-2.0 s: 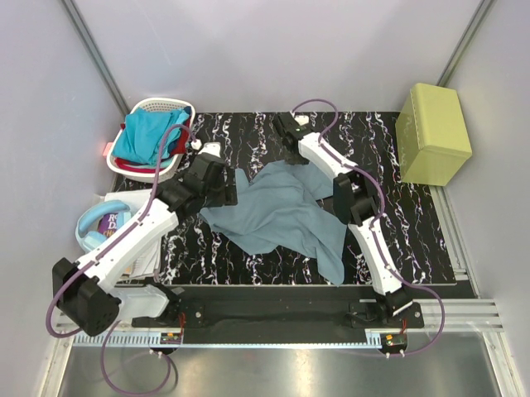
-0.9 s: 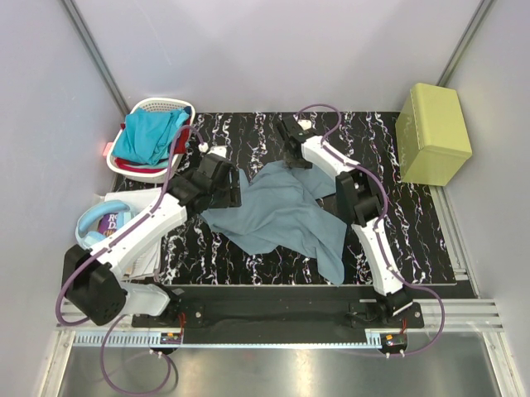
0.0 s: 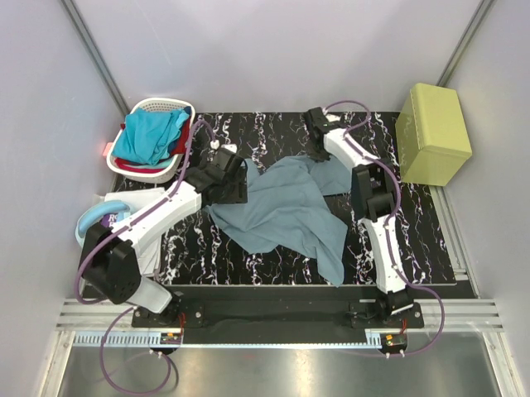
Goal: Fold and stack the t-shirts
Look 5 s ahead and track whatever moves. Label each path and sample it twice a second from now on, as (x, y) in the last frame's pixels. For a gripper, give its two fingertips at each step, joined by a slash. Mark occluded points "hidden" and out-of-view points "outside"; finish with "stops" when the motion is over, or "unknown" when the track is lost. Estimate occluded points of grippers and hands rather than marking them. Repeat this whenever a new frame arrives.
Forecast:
grey-blue t-shirt: (290, 208) (303, 193) (302, 193) (301, 194) (301, 193) (295, 187) (285, 179) stops
robot's left gripper: (225, 198)/(243, 198) (234, 180)/(252, 180) (240, 158)/(257, 155) (242, 159)/(257, 156) (253, 161)/(253, 161) (239, 137)/(239, 137) (220, 114)/(221, 114) (219, 139)/(229, 135) (217, 120)/(241, 112) (231, 195)/(256, 194) (238, 224)/(261, 227)
robot's right gripper: (318, 161)/(318, 161) (337, 119)/(337, 119) (349, 132)/(349, 132) (353, 136)/(353, 136) (350, 138)/(350, 138) (347, 139)/(347, 139) (349, 131)/(349, 131) (342, 133)/(344, 135) (334, 125)/(353, 133) (312, 177)/(333, 180) (312, 211)/(331, 213)

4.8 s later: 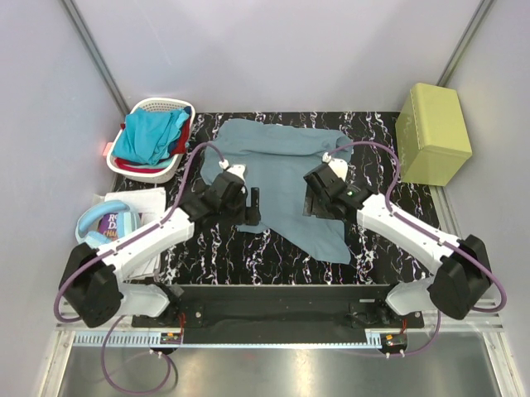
robot's left gripper: (236, 216)/(260, 218) (241, 239)/(262, 241) (238, 229)/(258, 229) (247, 227)/(251, 227) (247, 228)/(248, 228) (245, 232)/(246, 232) (245, 233)/(246, 233) (245, 233)/(246, 233) (246, 233)/(247, 233) (241, 232)/(242, 232) (234, 244)/(235, 244)
robot's right gripper: (309, 210)/(329, 212) (312, 211)/(331, 213) (317, 213)/(336, 216) (320, 214)/(334, 216) (317, 221)/(332, 222) (314, 258)/(330, 258) (314, 266)/(328, 266) (319, 266)/(322, 266) (325, 264)/(325, 264) (321, 227)/(321, 227) (325, 228)/(325, 228)

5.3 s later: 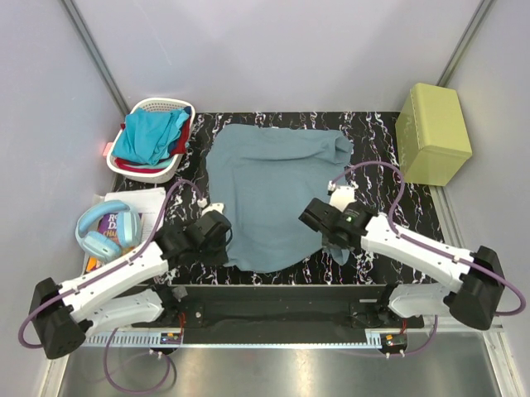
grey-blue t-shirt: (276, 191) (278, 198) (281, 206) stops
robot's left gripper: (225, 258)/(227, 258) (219, 261)/(221, 261) (207, 245)/(238, 245) (215, 198)/(244, 195) (213, 199)/(240, 195) (227, 196)/(253, 194) (227, 199)/(253, 198) (228, 211)/(254, 210) (231, 211)/(253, 210) (237, 212)/(249, 211) (242, 217)/(248, 217)
robot's right gripper: (335, 240)/(335, 240) (344, 257)/(344, 257) (326, 242)/(347, 244) (318, 190)/(327, 191) (319, 184)/(327, 185) (323, 187)/(333, 190) (316, 210)/(327, 212) (317, 208)/(328, 210) (323, 188)/(333, 191) stops

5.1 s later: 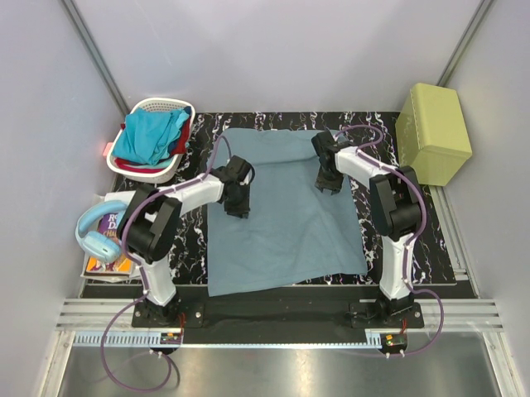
grey-blue t-shirt: (282, 208) (285, 208) (289, 207) (297, 208) (303, 210) stops
robot's left gripper: (243, 217)/(248, 217) (247, 220)/(251, 220) (253, 238)/(256, 238) (274, 248)/(276, 249) (300, 247)/(307, 249) (253, 183)/(282, 187) (236, 190)/(260, 189) (236, 183)/(259, 182) (237, 189)/(257, 188) (237, 190)/(253, 189) (239, 199)/(239, 199)
robot's right gripper: (324, 191)/(332, 193) (328, 193)/(328, 193) (328, 163)/(328, 163) (323, 158)/(323, 158) (318, 159)/(318, 159) (326, 125)/(342, 133) (342, 170)/(359, 176) (342, 196)/(358, 203) (336, 212)/(352, 218) (337, 217)/(349, 222) (336, 215)/(336, 215)

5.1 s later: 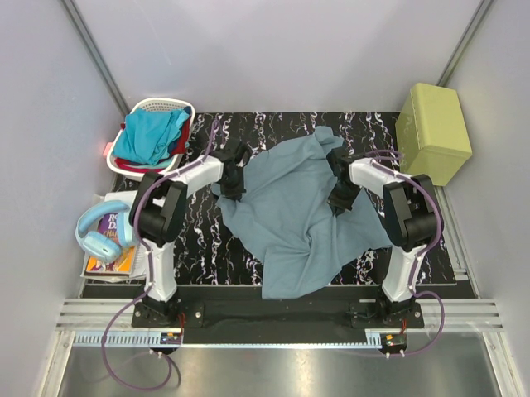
grey-blue t-shirt: (304, 212) (298, 202) (297, 199) (296, 200) (296, 200) (296, 200) (295, 199) (287, 197) (279, 195) stops
robot's left gripper: (238, 200)/(238, 200) (229, 214)/(229, 214) (232, 223)/(232, 223) (220, 200)/(249, 198) (245, 170)/(267, 170) (254, 151)/(276, 151) (254, 161)/(262, 161) (226, 162)/(226, 162) (195, 161)/(219, 156) (215, 160)/(241, 157) (221, 187)/(247, 186)
robot's right gripper: (337, 215)/(337, 215) (344, 180)/(344, 180) (340, 167)/(340, 167) (342, 150)/(357, 158) (330, 143)/(347, 150) (330, 165)/(348, 170) (331, 167)/(347, 172) (332, 166)/(345, 170) (327, 166)/(347, 172) (324, 175)/(338, 178) (325, 151)/(338, 155)

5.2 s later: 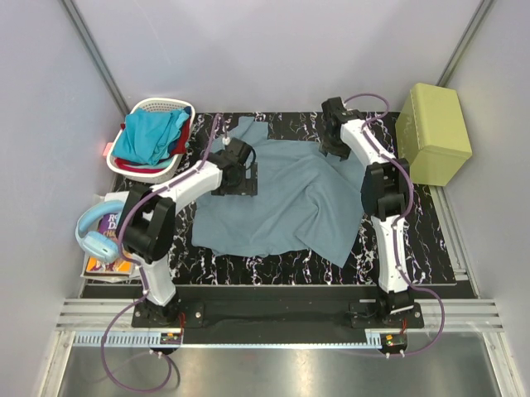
grey-blue t-shirt: (277, 194) (277, 194) (280, 192) (289, 187) (297, 184) stops
robot's left gripper: (224, 194)/(250, 194) (223, 200)/(249, 199) (224, 204)/(250, 204) (223, 205)/(250, 205) (221, 199)/(249, 198) (227, 242)/(255, 246) (238, 245)/(262, 250) (257, 238)/(257, 238) (243, 226)/(263, 229) (250, 232)/(261, 234) (253, 239)/(256, 240)
robot's right gripper: (328, 156)/(341, 160) (339, 164)/(341, 164) (343, 157)/(343, 157) (359, 143)/(360, 144) (333, 126)/(352, 134) (316, 179)/(338, 185) (317, 210)/(339, 214) (326, 214)/(346, 218) stops

